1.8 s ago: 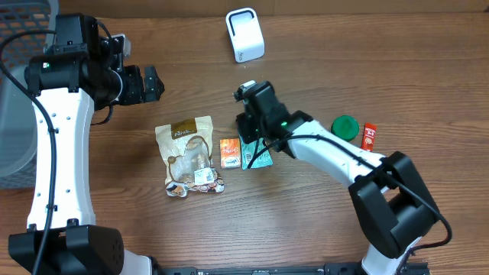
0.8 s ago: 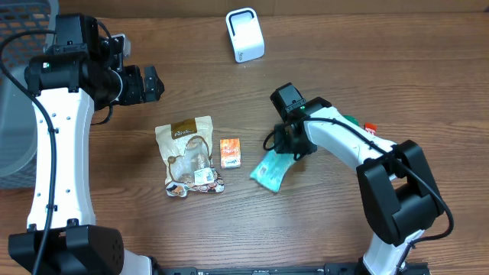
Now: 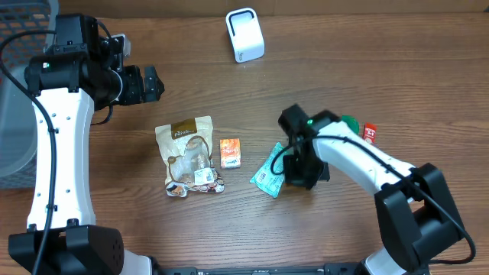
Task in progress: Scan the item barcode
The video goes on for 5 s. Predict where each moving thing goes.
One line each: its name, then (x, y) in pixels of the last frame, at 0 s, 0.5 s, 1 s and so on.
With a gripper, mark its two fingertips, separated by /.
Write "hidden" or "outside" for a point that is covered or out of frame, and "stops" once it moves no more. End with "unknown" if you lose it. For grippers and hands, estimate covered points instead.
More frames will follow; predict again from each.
teal packet: (274, 170) (269, 168) (268, 162) stops
robot's left gripper: (122, 95)/(161, 89) (122, 95)/(161, 89) (122, 95)/(161, 89) (122, 95)/(161, 89) (119, 80)/(159, 74) (136, 88)/(171, 75) (222, 123)/(235, 123) (254, 149)/(254, 149) (241, 151)/(241, 151) (219, 150)/(219, 150) (239, 148)/(239, 148)
robot's right gripper: (297, 186)/(297, 186) (270, 189)/(275, 188) (263, 172)/(271, 172) (277, 154)/(291, 155) (285, 150)/(303, 152) (284, 150)/(306, 153) stops

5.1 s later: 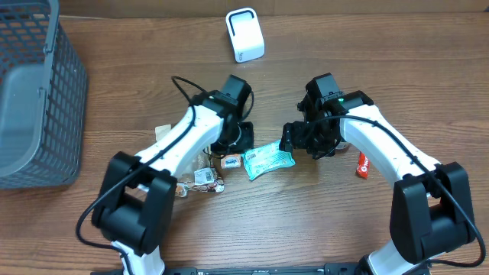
robot's left gripper: (244, 150)/(244, 150) (237, 158)/(237, 158) (234, 150)/(236, 150) (238, 156)/(241, 156) (243, 160)/(246, 160) (245, 159)/(248, 159) (244, 158)/(247, 159) (244, 157)/(244, 157) (220, 103)/(222, 103) (156, 102)/(193, 94) (154, 102)/(191, 93)
robot's right gripper: (281, 149)/(307, 151) (281, 149)/(307, 151) (281, 149)/(307, 151) (280, 158)/(306, 160) (276, 158)/(298, 161) (273, 160)/(287, 164) (271, 161)/(278, 164) (274, 161)/(274, 161) stops

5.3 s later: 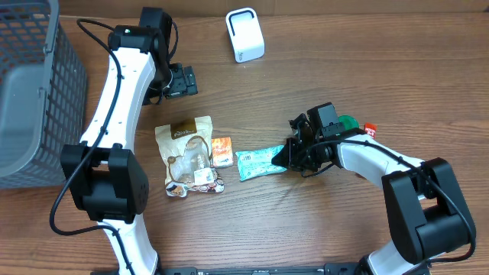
teal packet: (262, 163) (270, 114) (279, 65) (287, 16) hidden hidden (257, 14) (251, 21) hidden hidden hidden
robot's right gripper: (274, 162)/(275, 163) (278, 138)/(278, 138) (295, 49)/(295, 48) (302, 17)/(302, 16) (282, 1)/(283, 0) (265, 8)/(265, 8) (261, 18)/(261, 18) (256, 34)/(256, 33) (254, 39)/(254, 39) (255, 35)/(255, 35) (276, 23)/(276, 23)

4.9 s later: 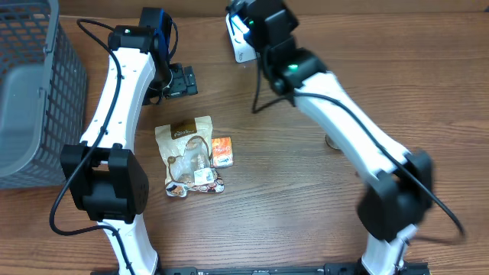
teal packet: hidden (285, 141) (293, 147) (295, 149) (293, 150) (310, 151) (308, 150) (304, 149) (316, 149) (321, 147) (322, 146)
robot's right gripper: (270, 11)/(271, 11) (289, 123)/(289, 123) (293, 140)/(310, 120) (280, 128)/(291, 128) (280, 151)/(287, 152) (299, 156)/(306, 157) (282, 145)/(289, 146) (279, 152)/(284, 153) (300, 161)/(307, 161) (295, 141)/(303, 142) (232, 136)/(241, 134)

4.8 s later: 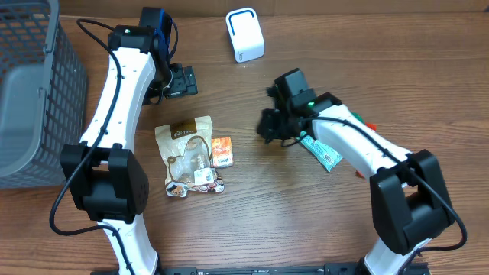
small orange pack: (222, 152) (222, 152) (222, 152) (221, 153) (244, 133) (267, 123) (272, 132) (271, 136) (272, 140) hidden (269, 142)
robot's right gripper: (256, 131)/(263, 131) (219, 147)/(228, 144) (222, 143)/(233, 141) (228, 153)/(229, 153) (257, 129)/(257, 129) (274, 128)/(274, 128) (275, 137)/(276, 137) (272, 141)/(275, 138) (261, 146)/(277, 128) (264, 143)/(289, 129) (263, 149)/(283, 139)

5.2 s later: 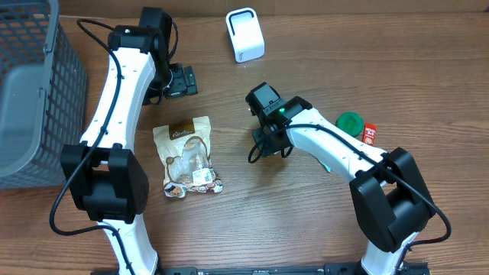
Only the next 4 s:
small orange pack: (269, 142) (269, 143) (270, 143) (269, 144) hidden (245, 141) stops
robot's right gripper: (264, 147)/(277, 141) (261, 146)/(277, 143) (256, 146)/(275, 147) (256, 148)/(274, 148) (241, 152)/(259, 152) (238, 147)/(256, 146) (246, 125)/(260, 123) (245, 126)/(259, 120) (247, 134)/(259, 128)

